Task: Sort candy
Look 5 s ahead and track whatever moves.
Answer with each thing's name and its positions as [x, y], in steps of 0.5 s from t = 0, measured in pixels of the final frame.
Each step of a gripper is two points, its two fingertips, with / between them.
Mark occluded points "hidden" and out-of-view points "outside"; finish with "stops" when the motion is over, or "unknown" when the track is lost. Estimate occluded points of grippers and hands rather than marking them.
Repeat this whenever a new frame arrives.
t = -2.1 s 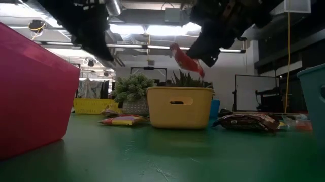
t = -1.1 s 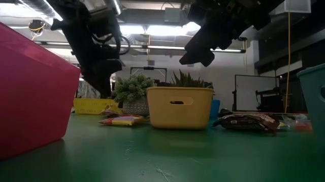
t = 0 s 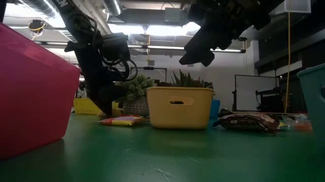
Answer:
yellow candy packet: [112, 112] [112, 111] [137, 87] [165, 60] hidden hidden hidden hidden hidden hidden hidden
robot's left gripper: [107, 114]/[109, 115] [109, 115]/[109, 115] [129, 90]/[129, 90] [174, 46]/[174, 46] [175, 61]/[175, 61] [178, 77]/[178, 77] [178, 83]/[181, 82] [191, 60]/[194, 58] [174, 44]/[176, 42] [179, 43]/[180, 42] [181, 54]/[182, 53]
robot's right gripper: [186, 50]/[182, 63] [188, 49]/[182, 62] [196, 39]/[189, 53] [185, 13]/[180, 29] [213, 1]/[205, 16] [230, 33]/[221, 36] [239, 33]/[230, 36] [240, 31]/[231, 33] [232, 63]/[232, 62] [241, 91]/[238, 88] [243, 101]/[239, 99]

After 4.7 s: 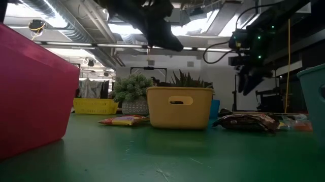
light blue candy pack: hidden hidden hidden hidden hidden hidden hidden hidden hidden [250, 107] [267, 83]
robot's left gripper: [180, 50]/[182, 48] [185, 49]/[186, 48] [185, 48]/[186, 48] [185, 49]/[186, 48] [185, 49]/[186, 48] [185, 49]/[186, 48] [185, 49]/[186, 48] [185, 49]/[186, 48] [165, 37]/[165, 36] [137, 46]/[137, 44] [134, 48]/[134, 45]
robot's right gripper: [244, 95]/[239, 92] [241, 109]/[237, 107] [248, 120]/[243, 117] [255, 118]/[250, 117] [249, 114]/[244, 113] [252, 120]/[247, 119] [253, 121]/[248, 120] [252, 121]/[249, 121] [252, 119]/[249, 119] [246, 108]/[243, 109] [259, 83]/[256, 87]

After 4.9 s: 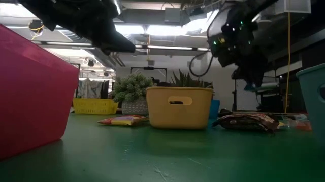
light blue candy pack: [259, 87] [300, 67] hidden hidden hidden hidden hidden hidden hidden hidden hidden
robot's left gripper: [134, 49]/[134, 47] [132, 41]/[130, 39] [131, 40]/[129, 37] [131, 40]/[129, 38] [131, 40]/[129, 38] [131, 40]/[129, 38] [131, 40]/[129, 38] [132, 42]/[130, 40] stops
robot's right gripper: [258, 87]/[255, 91] [305, 68]/[296, 75] outside outside outside outside outside outside outside outside [196, 18]/[194, 19]

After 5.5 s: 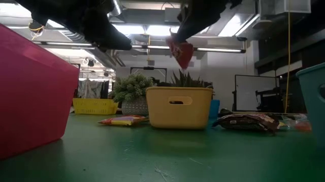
red and white candy packet: [180, 51] [161, 91] [158, 93] stops
red candy packet: [129, 118] [129, 118] [129, 118] [130, 118] [136, 118] [137, 114] [140, 95] [147, 71] [163, 35] [174, 56] [178, 95]
robot's left gripper: [131, 47]/[130, 43] [128, 57]/[127, 54] [127, 82]/[128, 82] [122, 112]/[122, 113] [120, 123]/[121, 125] [119, 125]/[119, 126] [122, 113]/[122, 113] [132, 69]/[132, 69] [147, 37]/[147, 37] [159, 58]/[159, 58] [171, 68]/[172, 66]
robot's right gripper: [177, 41]/[176, 42] [179, 39]/[173, 44] [180, 40]/[174, 45] [183, 41]/[176, 46] [188, 45]/[181, 50] [226, 36]/[215, 41] [243, 65]/[233, 67] [247, 69]/[236, 71] [247, 69]/[236, 71] [247, 69]/[236, 71] [251, 68]/[239, 71]

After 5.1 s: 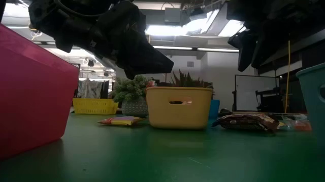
small yellow candy packet: [274, 124] [274, 124] [274, 124] hidden hidden hidden hidden [203, 63] hidden hidden hidden
robot's left gripper: [171, 69]/[172, 66] [172, 67]/[173, 62] [172, 67]/[173, 63] [172, 68]/[173, 63] [168, 55]/[168, 51] [150, 30]/[148, 24] [142, 30]/[140, 24] [141, 33]/[138, 27] [140, 35]/[138, 29] [125, 68]/[123, 63] [117, 104]/[113, 100]
robot's right gripper: [253, 68]/[241, 71] [256, 90]/[243, 91] [258, 123]/[245, 119] [257, 127]/[251, 126] [255, 125]/[255, 125] [256, 99]/[256, 99] [231, 69]/[231, 69] [205, 66]/[205, 66] [202, 73]/[204, 73] [204, 76]/[206, 75] [207, 78]/[209, 78]

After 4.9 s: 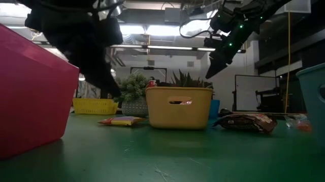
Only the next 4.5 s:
yellow and purple candy packet: [121, 121] [122, 119] [123, 115] [121, 94] [146, 46] [167, 31] [182, 52] hidden hidden hidden
robot's left gripper: [119, 96]/[117, 92] [111, 128]/[108, 130] [108, 129]/[107, 129] [100, 102]/[100, 102] [129, 47]/[129, 47] [165, 33]/[165, 33] [184, 58]/[184, 58] [182, 66]/[185, 65] [187, 54]/[191, 52] [178, 48]/[180, 46]
robot's right gripper: [207, 78]/[209, 77] [207, 78]/[209, 78] [211, 77]/[212, 78] [219, 53]/[218, 62] [242, 38]/[237, 50] [251, 33]/[244, 46] [251, 33]/[244, 46] [251, 33]/[244, 46] [251, 32]/[246, 47] [246, 63]/[251, 84]

